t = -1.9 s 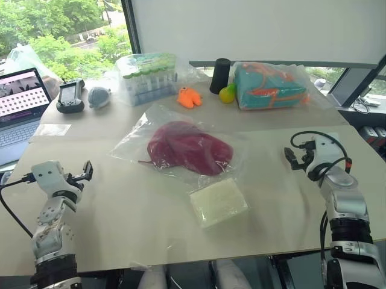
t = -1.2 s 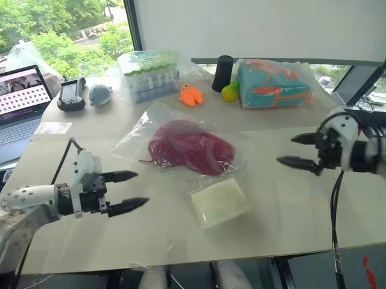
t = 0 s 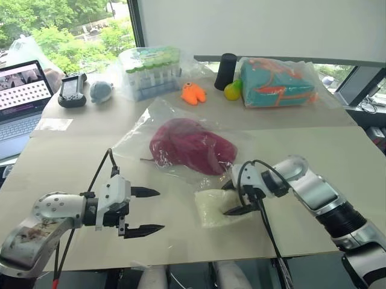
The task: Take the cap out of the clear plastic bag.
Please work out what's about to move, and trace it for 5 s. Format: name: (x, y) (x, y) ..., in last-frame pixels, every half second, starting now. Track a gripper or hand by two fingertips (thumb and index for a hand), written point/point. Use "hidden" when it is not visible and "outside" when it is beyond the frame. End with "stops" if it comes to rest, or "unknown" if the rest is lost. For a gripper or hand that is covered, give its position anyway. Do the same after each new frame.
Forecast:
dark red cap: (192, 146) (192, 147) (191, 147) (189, 146) (184, 147) (189, 147) (194, 147) (198, 147) (200, 147) (207, 146) (212, 147)
clear plastic bag: (186, 148) (186, 148) (184, 149) (182, 149) (177, 149) (182, 149) (187, 149) (192, 149) (193, 149) (200, 149) (205, 150)
pale yellow packet: (223, 207) (224, 176) (225, 122) (309, 125) (305, 137) (312, 140) (317, 142) (320, 145) (321, 147) (326, 150) (327, 154)
orange plush toy: (193, 94) (193, 94) (191, 95) (189, 93) (183, 95) (189, 95) (194, 96) (199, 96) (201, 97) (206, 99) (208, 104)
left gripper: (160, 193)/(165, 226) (161, 194)/(165, 225) (162, 193)/(166, 225) (163, 199)/(168, 230) (162, 199)/(168, 231) (159, 194)/(165, 226) (162, 162)/(167, 192) (183, 156)/(184, 181) (191, 151)/(188, 175) (200, 147)/(197, 170) (203, 150)/(204, 166)
right gripper: (221, 188)/(223, 214) (223, 169)/(222, 182) (226, 125)/(224, 126) (299, 124)/(296, 128) (303, 126)/(295, 128) (289, 80)/(269, 94) (255, 154)/(245, 175) (248, 166)/(239, 189) (249, 174)/(237, 197) stops
human hand: outside outside outside (12, 3)/(142, 98) (6, 12)/(111, 71) outside outside outside outside outside outside

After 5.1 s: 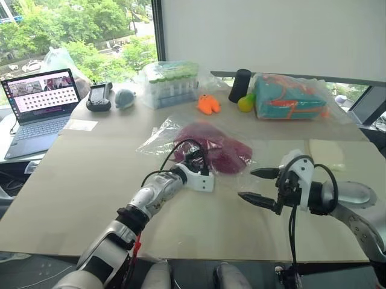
dark red cap: (212, 148) (212, 144) (213, 144) (211, 147) (205, 151) (197, 152) (189, 153) (189, 152) (186, 152) stops
clear plastic bag: (206, 150) (206, 149) (206, 149) (203, 152) (197, 157) (190, 158) (182, 159) (181, 158) (179, 158) stops
pale yellow packet: (327, 155) (327, 155) (327, 155) (323, 153) (319, 150) (323, 151) (327, 153) (329, 153) (325, 152) (320, 149) (321, 150)
orange plush toy: (208, 105) (208, 106) (208, 106) (204, 105) (200, 102) (203, 101) (207, 99) (208, 99) (205, 99) (200, 99) (201, 99)
left gripper: (204, 151)/(205, 166) (206, 158)/(207, 161) (206, 159)/(207, 162) (202, 162)/(203, 164) (192, 164)/(192, 165) (181, 160)/(181, 162) (170, 157)/(170, 159) (153, 155)/(153, 168) (144, 167)/(148, 185) (136, 159)/(142, 177) (111, 105)/(129, 112)
right gripper: (250, 172)/(238, 193) (250, 172)/(238, 193) (250, 172)/(238, 193) (250, 172)/(237, 192) (250, 172)/(236, 192) (250, 172)/(236, 192) (250, 172)/(236, 193) (248, 170)/(235, 190) (246, 171)/(234, 191) (244, 170)/(232, 190) (238, 170)/(227, 190)

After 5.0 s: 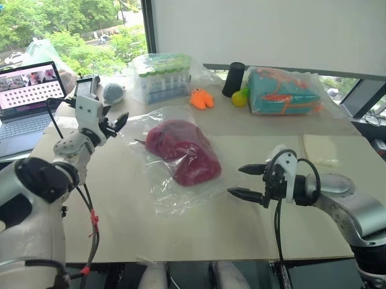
dark red cap: (183, 152) (185, 151) (180, 152) (181, 152) (180, 151) (180, 151) (179, 151) (181, 151) (180, 148) (180, 147) (180, 143)
clear plastic bag: (177, 158) (178, 158) (172, 158) (174, 158) (173, 158) (173, 157) (172, 157) (174, 155) (174, 152) (174, 151) (175, 146)
pale yellow packet: (321, 150) (323, 151) (313, 147) stops
left gripper: (111, 105)/(129, 112) (121, 116)/(136, 117) (177, 136)/(185, 152) (185, 171)/(187, 193) (192, 180)/(194, 202) (193, 180)/(194, 196) (197, 180)/(197, 185) (189, 181)/(192, 211) (186, 182)/(189, 205) (185, 182)/(189, 204) (185, 185)/(187, 196)
right gripper: (238, 170)/(227, 190) (235, 164)/(222, 182) (234, 166)/(221, 182) (235, 165)/(223, 184) (238, 165)/(227, 183) (240, 164)/(228, 182) (239, 163)/(227, 182) (236, 163)/(224, 182) (235, 163)/(221, 181) stops

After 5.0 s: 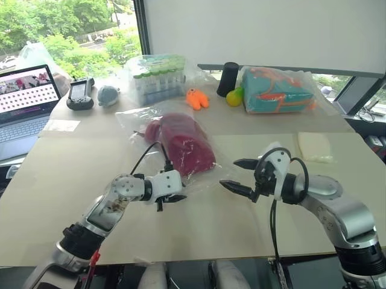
dark red cap: (180, 143) (180, 133) (174, 123) (179, 130) (179, 133) (179, 134) (178, 132) (177, 130) (177, 127) (168, 130) (165, 132)
clear plastic bag: (175, 146) (174, 132) (180, 123) (176, 134) (173, 139) (174, 141) (174, 140) (173, 136) (175, 132) (167, 135) (163, 140)
left gripper: (185, 185)/(187, 196) (184, 172)/(185, 174) (189, 133)/(189, 135) (189, 156)/(191, 161) (188, 162)/(193, 175) (187, 167)/(195, 184) (188, 173)/(192, 182) (188, 171)/(189, 173) (189, 149)/(190, 152) (160, 156)/(161, 159) (155, 158)/(158, 166)
right gripper: (233, 163)/(219, 181) (233, 163)/(219, 181) (218, 157)/(204, 175) (223, 160)/(209, 178) (228, 163)/(214, 183) (228, 165)/(215, 184) (229, 165)/(215, 184) (229, 165)/(215, 184) (210, 151)/(194, 170) (227, 160)/(213, 179) (227, 159)/(214, 178)

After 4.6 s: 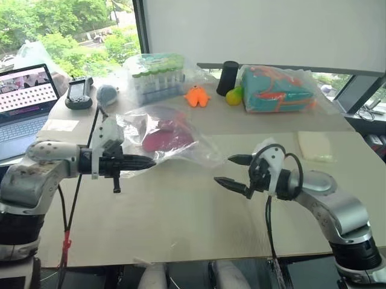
clear plastic bag: (165, 138) (163, 140) (160, 143) (159, 146) (161, 148) (161, 148) (160, 147) (161, 146) (164, 145) (167, 143) (170, 142)
left gripper: (155, 161)/(156, 164) (155, 158)/(158, 166) (155, 155)/(160, 168) (168, 153)/(173, 170) (176, 159)/(180, 174) (157, 157)/(161, 166) (156, 152)/(157, 154) (160, 144)/(161, 147) (168, 139)/(169, 142) (176, 134)/(177, 136) (182, 131)/(183, 132)
right gripper: (227, 158)/(213, 178) (227, 159)/(214, 178) (227, 159)/(214, 178) (226, 159)/(214, 178) (225, 158)/(212, 177) (222, 158)/(209, 177) (219, 156)/(206, 175) (215, 148)/(201, 169) (205, 148)/(193, 168) (196, 148)/(184, 167) (189, 145)/(177, 161)

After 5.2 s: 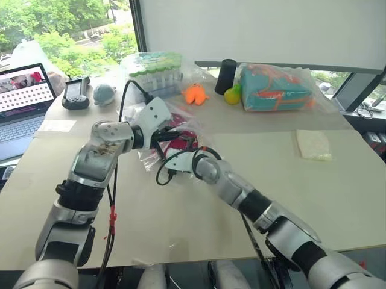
dark red cap: (171, 132) (172, 132) (174, 133) (176, 137) (191, 148) (201, 152) (207, 151) (217, 158) (219, 162) (232, 173) (268, 111)
clear plastic bag: (169, 141) (171, 140) (174, 140) (176, 141) (192, 145) (203, 149) (207, 149) (219, 156) (223, 159) (225, 164) (225, 163)
pale yellow packet: (314, 145) (314, 145) (314, 146) (316, 146) (316, 146) (316, 146) (320, 148) stops
orange plush toy: (195, 95) (195, 95) (196, 95) (198, 95) (197, 96) (197, 96) (201, 96) stops
left gripper: (183, 132)/(183, 134) (183, 134)/(183, 136) (184, 138)/(184, 139) (187, 140)/(188, 142) (185, 138)/(186, 140) (180, 138)/(181, 141) (185, 151)/(185, 153) (195, 154)/(196, 156) (200, 155)/(200, 157) stops
right gripper: (189, 138)/(176, 151) (186, 143)/(179, 150) (186, 145)/(183, 148) (195, 149)/(194, 151) (209, 145)/(208, 149) (214, 133)/(213, 138) (210, 138)/(209, 141) (215, 167)/(214, 171) (216, 179)/(214, 182) (242, 168)/(240, 172) outside

